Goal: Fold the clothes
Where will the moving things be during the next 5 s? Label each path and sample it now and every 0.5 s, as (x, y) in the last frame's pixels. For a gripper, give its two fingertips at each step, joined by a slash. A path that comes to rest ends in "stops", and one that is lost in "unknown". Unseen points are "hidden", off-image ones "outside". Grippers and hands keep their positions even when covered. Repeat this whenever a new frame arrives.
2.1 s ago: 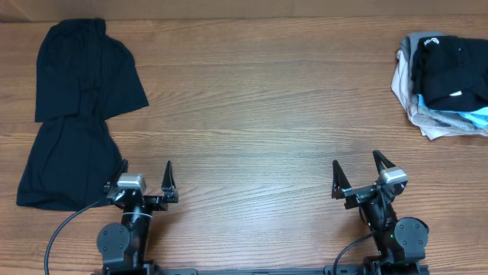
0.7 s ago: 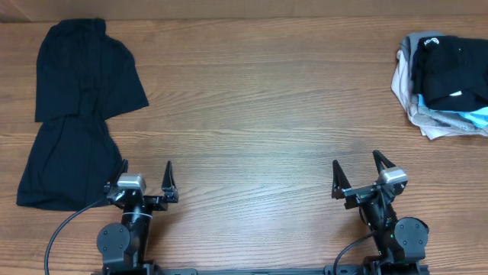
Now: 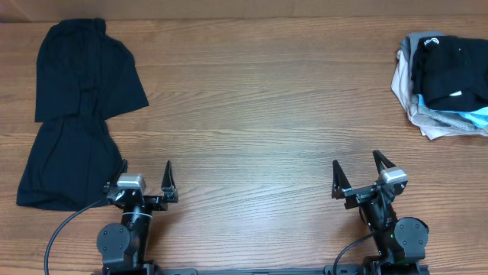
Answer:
robot's left gripper: (128, 160)/(168, 161) (127, 160)/(168, 161) (126, 161)/(167, 161) (126, 161)/(167, 161) (126, 161)/(167, 161) (126, 161)/(167, 161) (125, 162)/(166, 162) (122, 161)/(164, 161) (116, 171)/(157, 166) (115, 168)/(157, 163) (114, 138)/(157, 135)
robot's right gripper: (335, 161)/(374, 152) (340, 157)/(380, 149) (341, 157)/(382, 149) (341, 157)/(381, 148) (341, 157)/(382, 148) (341, 157)/(382, 148) (341, 156)/(382, 147) (342, 156)/(383, 147) (342, 158)/(382, 152) (344, 156)/(385, 150) (345, 127)/(388, 117)

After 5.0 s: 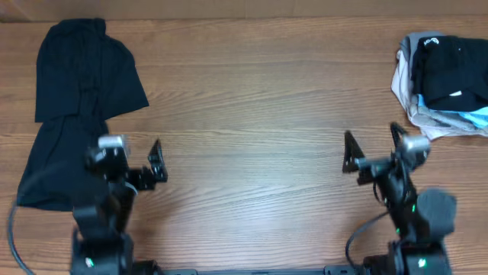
robot's left gripper: (115, 142)/(157, 139) (109, 86)/(152, 84) (114, 89)/(149, 83) (102, 94)/(135, 83) (48, 123)/(77, 103) (57, 118)/(84, 110) (55, 110)/(74, 105) (57, 113)/(79, 108) (57, 107)/(79, 104) (68, 111)/(81, 109) (65, 110)/(65, 110)
robot's right gripper: (346, 131)/(389, 122) (314, 82)/(347, 74) (296, 83)/(318, 76) (264, 99)/(287, 91) (261, 104)/(285, 95) (262, 106)/(285, 99) (264, 105)/(286, 98) (263, 104)/(285, 96) stops

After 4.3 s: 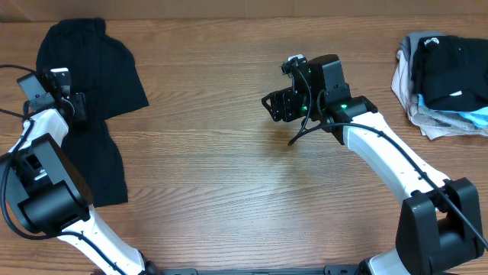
black T-shirt: (79, 115) (83, 113) (86, 111) (100, 105) (121, 95) (146, 86) (181, 77) (188, 82) (194, 81) (203, 97) (208, 93)
robot's left gripper: (60, 107)/(81, 104) (69, 111)/(70, 111) (55, 85)/(55, 85) outside outside outside outside outside outside outside (73, 16)/(73, 16)
robot's right gripper: (264, 102)/(286, 94) (263, 101)/(286, 94) (263, 99)/(282, 93) (249, 111)/(263, 106) (214, 127)/(229, 113) (209, 124)/(226, 107) (200, 133)/(216, 110) (188, 139)/(204, 114) (187, 126)/(201, 106) (243, 126)/(243, 126) (335, 72)/(335, 72)

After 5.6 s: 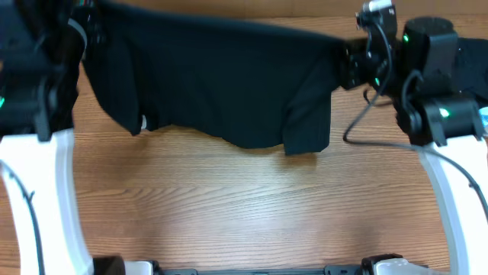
black T-shirt: (215, 78) (224, 46) (228, 65) (235, 99) (241, 115) (238, 117) (241, 121) stops
robot's left gripper: outside outside (100, 34)/(100, 34) (133, 106)/(134, 106) (143, 134)/(143, 134) (142, 134)/(142, 134) (142, 132)/(142, 131) (143, 127)/(143, 127) stops
robot's right gripper: (335, 42)/(335, 42) outside (332, 52)/(332, 52) (323, 109)/(323, 109) (321, 162)/(322, 162) (317, 157)/(331, 162) (313, 135)/(330, 140) (304, 138)/(322, 141) (299, 139)/(317, 141) (305, 141)/(318, 143) (320, 149)/(328, 150)

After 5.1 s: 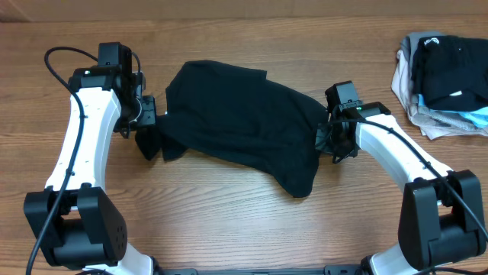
black T-shirt: (242, 122) (242, 122) (242, 122) (242, 122) (242, 122) (240, 115) (237, 79) (248, 59) (236, 67) (223, 43) (219, 22)
robot's left gripper: (143, 124)/(143, 124) (143, 123)/(143, 123) (143, 123)/(143, 123) (143, 123)/(143, 123) (143, 123)/(143, 123) (141, 118)/(141, 118) (96, 38)/(96, 38) outside outside outside outside
robot's right gripper: (321, 148)/(330, 150) (316, 131)/(325, 133) (301, 134)/(311, 134) (303, 142)/(315, 142) (307, 148)/(317, 148) (312, 136)/(312, 136) (370, 33)/(370, 33) (428, 14)/(429, 14) outside outside outside

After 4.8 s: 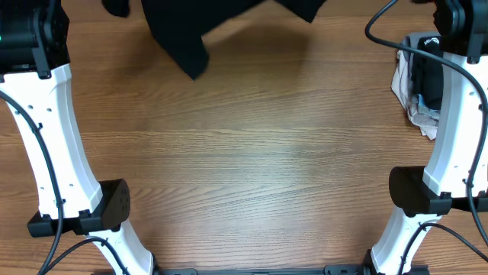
black T-shirt: (207, 6) (236, 46) (240, 66) (243, 86) (248, 110) (251, 125) (252, 125) (257, 125) (259, 123) (256, 111) (254, 111)
robot's left gripper: outside (89, 42)/(89, 42) (115, 77)/(116, 77) (115, 111)/(115, 110) (130, 151)/(130, 151) (147, 183)/(148, 183) (149, 158)/(149, 158) (179, 143)/(179, 143) (185, 150)/(185, 150) (147, 93)/(147, 93) (126, 71)/(126, 71)
robot's right gripper: outside (361, 17)/(361, 17) (357, 44)/(357, 44) (368, 66)/(368, 66) (375, 152)/(375, 152) (365, 183)/(366, 183) (363, 169)/(363, 169) (365, 165)/(365, 165) (370, 158)/(370, 158) (367, 154)/(367, 154) (368, 130)/(369, 130)

